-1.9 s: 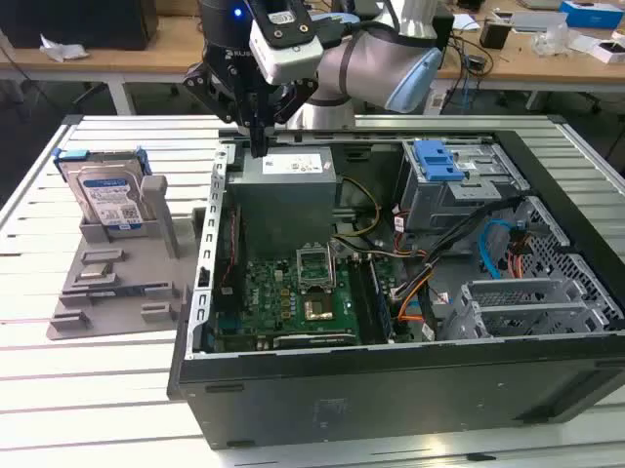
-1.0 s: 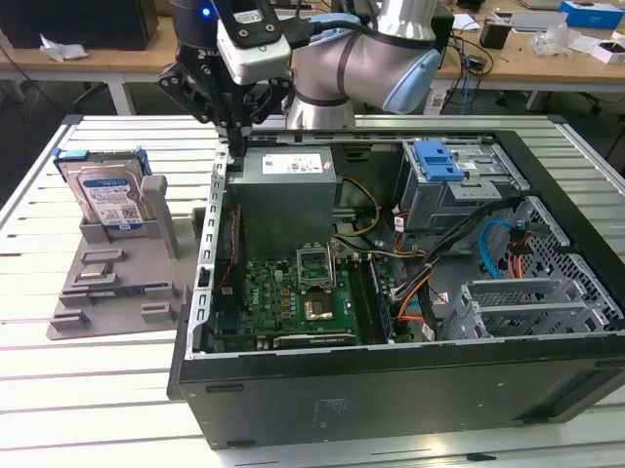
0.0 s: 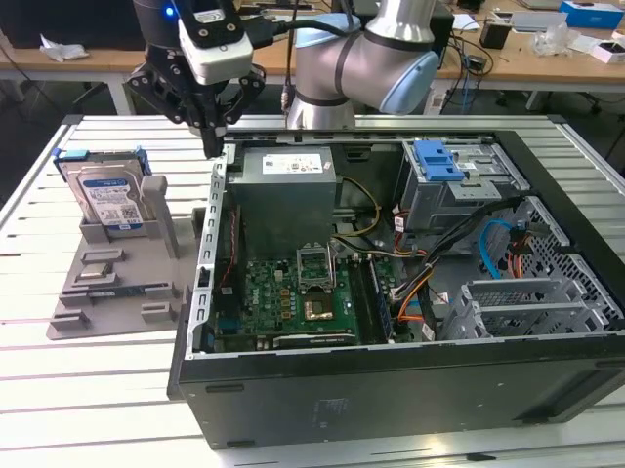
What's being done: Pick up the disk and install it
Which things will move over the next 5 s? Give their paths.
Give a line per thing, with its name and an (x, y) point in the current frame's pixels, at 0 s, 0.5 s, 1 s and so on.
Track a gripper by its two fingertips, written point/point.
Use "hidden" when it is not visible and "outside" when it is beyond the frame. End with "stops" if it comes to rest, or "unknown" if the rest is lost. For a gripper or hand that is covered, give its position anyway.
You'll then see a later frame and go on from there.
gripper: (219, 152)/(219, 152) (205, 152)/(205, 152) (194, 152)/(193, 152) (185, 152)/(185, 152) (174, 152)/(174, 152) (161, 152)/(160, 152) (150, 153)/(149, 152) (139, 153)/(138, 153) (128, 153)/(128, 153) (116, 153)/(115, 153) (101, 153)/(100, 153)

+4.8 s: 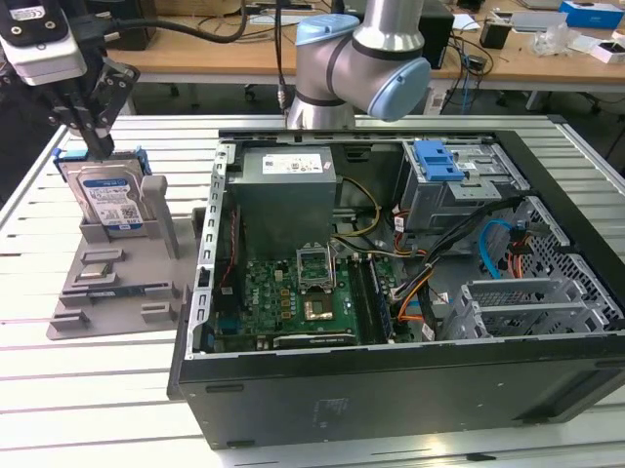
gripper: (107, 153)/(106, 153) (96, 153)/(96, 153) (88, 153)/(88, 153) (78, 154)/(78, 154) (70, 154)/(69, 154) (61, 154)/(60, 154) (52, 154)/(51, 154) (42, 154)/(42, 154) (33, 154)/(32, 154) (21, 154)/(20, 154) (12, 155)/(12, 155)

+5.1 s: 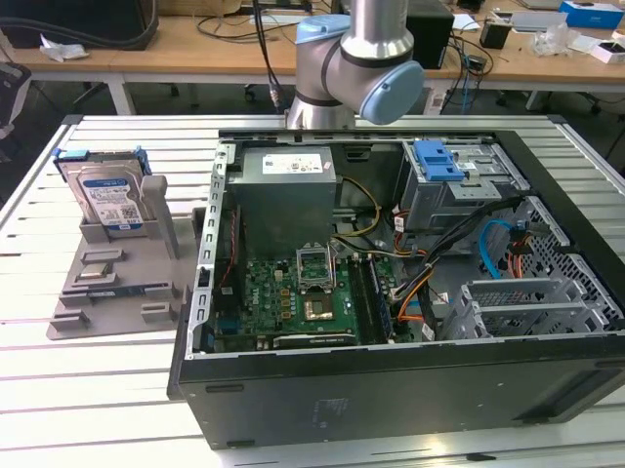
gripper: (11, 155)/(10, 155) (1, 155)/(0, 155) outside outside outside outside outside outside outside outside (6, 143)/(5, 143)

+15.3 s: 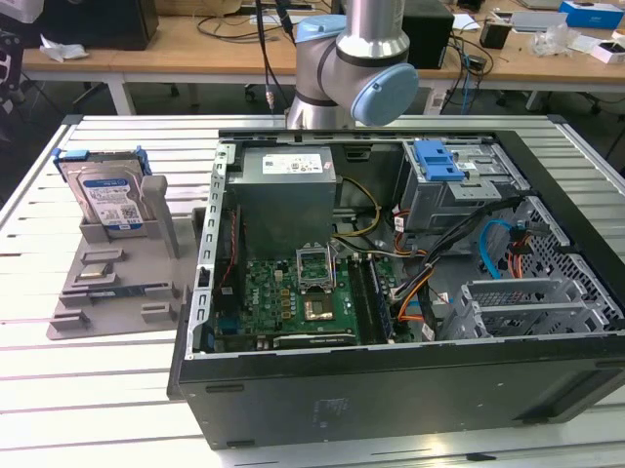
gripper: (8, 136)/(8, 136) (8, 136)/(8, 136) (8, 136)/(7, 136) (8, 136)/(7, 136) (7, 136)/(7, 136) (7, 136)/(7, 136) (7, 136)/(7, 136) (8, 135)/(6, 137) (14, 129)/outside (17, 124)/outside (18, 124)/outside

